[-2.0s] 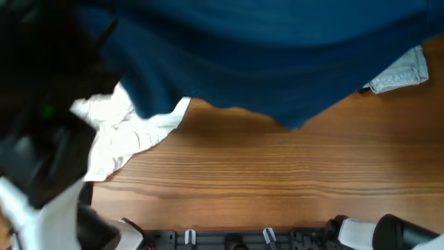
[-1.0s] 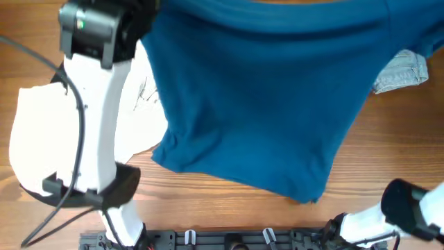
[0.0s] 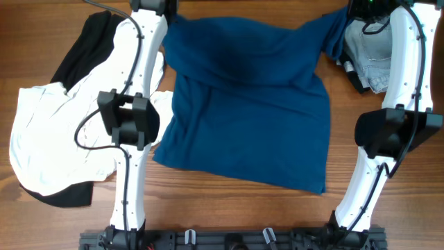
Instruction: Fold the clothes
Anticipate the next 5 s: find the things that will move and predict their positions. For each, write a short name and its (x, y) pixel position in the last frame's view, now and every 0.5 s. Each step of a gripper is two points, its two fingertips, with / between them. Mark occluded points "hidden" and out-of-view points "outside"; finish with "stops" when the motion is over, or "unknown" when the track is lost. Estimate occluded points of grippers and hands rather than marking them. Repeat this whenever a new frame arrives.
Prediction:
white garment: (90, 119) (90, 119) (90, 119) (90, 119) (90, 119) (88, 120) (78, 122) (60, 128) (40, 142) stops
black garment: (75, 111) (75, 111) (75, 111) (75, 111) (75, 111) (72, 112) (58, 114) (38, 125) (17, 150) (21, 155) (22, 156)
robot's left gripper: outside outside outside (139, 46)/(139, 46) (158, 71)/(158, 71) (143, 84)/(143, 84) (99, 90)/(99, 90) (52, 106)/(52, 106) (19, 133)/(22, 122) (84, 88)/(102, 73) (115, 38)/(137, 23)
robot's right gripper: (353, 9)/(353, 9) outside outside (361, 11)/(372, 14) (356, 16)/(368, 19) (355, 22)/(367, 25) (354, 24)/(367, 27) (346, 25)/(360, 28) (340, 26)/(357, 30) (333, 26)/(354, 30) (331, 30)/(356, 33)

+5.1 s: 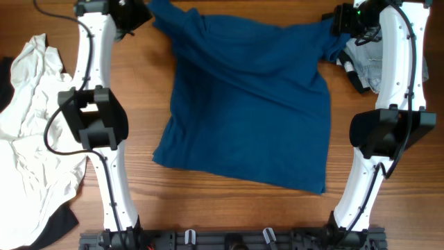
blue t-shirt: (250, 98) (250, 98) (250, 98) (250, 98) (250, 98) (250, 98) (237, 94) (216, 88) (212, 87) stops
robot's left gripper: (125, 28)/(147, 14) (144, 32)/(161, 20) (145, 13)/(161, 2) (148, 20)/(161, 10) (156, 14)/(156, 14) (153, 15)/(153, 15) (117, 13)/(117, 13) (88, 20)/(88, 20) (90, 27)/(90, 27) stops
robot's right gripper: (331, 32)/(356, 35) (319, 37)/(343, 39) (290, 43)/(311, 42) (260, 53)/(280, 49) (251, 55)/(266, 51) (225, 96)/(240, 91) (213, 120)/(228, 112) (198, 148)/(220, 130) (185, 164)/(197, 144) (223, 125)/(226, 123) (242, 149)/(243, 149)

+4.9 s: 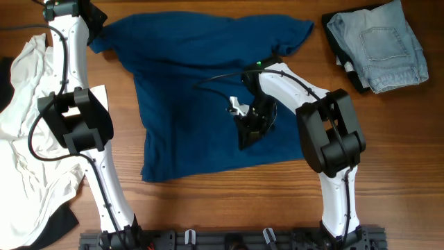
blue t-shirt: (212, 87) (213, 85) (225, 78) (237, 71) (238, 69) (240, 63) stops
robot's left gripper: (90, 27)/(90, 27) (90, 27)/(90, 27) (91, 30)/(91, 30) (97, 34)/(97, 34) (93, 34)/(93, 34) (98, 47)/(98, 47) (114, 68)/(114, 68) stops
robot's right gripper: (242, 150)/(242, 149) (256, 120)/(257, 120) (301, 95)/(301, 95) (301, 79)/(314, 80) (252, 132)/(267, 128) (283, 102)/(298, 104) (283, 92)/(297, 92) (256, 134)/(272, 131) (259, 152)/(279, 150) (254, 132)/(274, 127) (262, 124)/(281, 120)

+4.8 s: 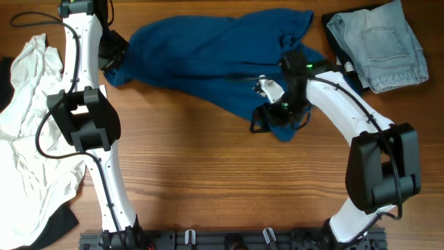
blue t-shirt: (239, 61) (239, 61) (239, 61) (239, 60) (241, 56) (235, 52) (221, 49) (207, 46) (194, 47) (198, 62) (205, 90)
robot's left gripper: (116, 66)/(116, 66) (116, 66)/(116, 66) (116, 66)/(116, 65) (117, 65)/(117, 65) (130, 40)/(131, 40) (99, 14)/(99, 14) outside outside outside outside (2, 57)/(2, 56)
robot's right gripper: (253, 131)/(271, 124) (277, 125)/(298, 123) (265, 138)/(289, 134) (277, 134)/(277, 134) (297, 80)/(298, 80) (342, 23)/(342, 23) outside outside outside outside (414, 30)/(415, 30)

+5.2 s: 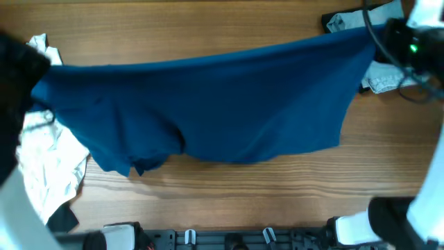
blue t-shirt: (208, 104) (225, 49) (219, 42) (213, 35) (200, 25) (212, 36) (194, 29) (222, 73) (216, 66) (210, 58) (210, 47)
robot's left gripper: (25, 44)/(25, 43) outside outside outside outside outside outside outside outside outside (142, 8)/(142, 8)
robot's right gripper: (381, 34)/(381, 34) outside outside outside outside outside outside outside outside outside (299, 15)/(299, 15)

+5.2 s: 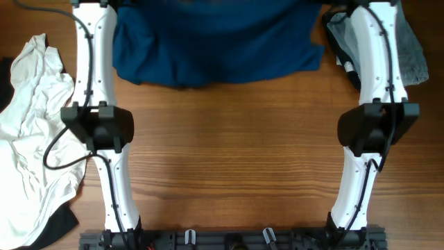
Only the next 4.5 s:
blue t-shirt: (212, 42) (210, 44) (209, 46) (210, 50) (220, 67) (220, 86) (216, 100) (217, 108) (217, 111) (218, 113)
robot's left gripper: outside outside (117, 12)/(117, 11) (131, 36)/(131, 36) (146, 86)/(146, 86) (145, 159)/(145, 159) (146, 202)/(146, 202) (148, 204)/(148, 204) (155, 204)/(159, 201) (154, 196)/(177, 178)
robot's right gripper: outside outside (333, 20)/(333, 20) (316, 51)/(317, 51) (316, 90)/(316, 90) (311, 154)/(312, 154) (328, 159)/(328, 159) (341, 164)/(341, 165) (325, 176)/(325, 177) (326, 142)/(345, 160)

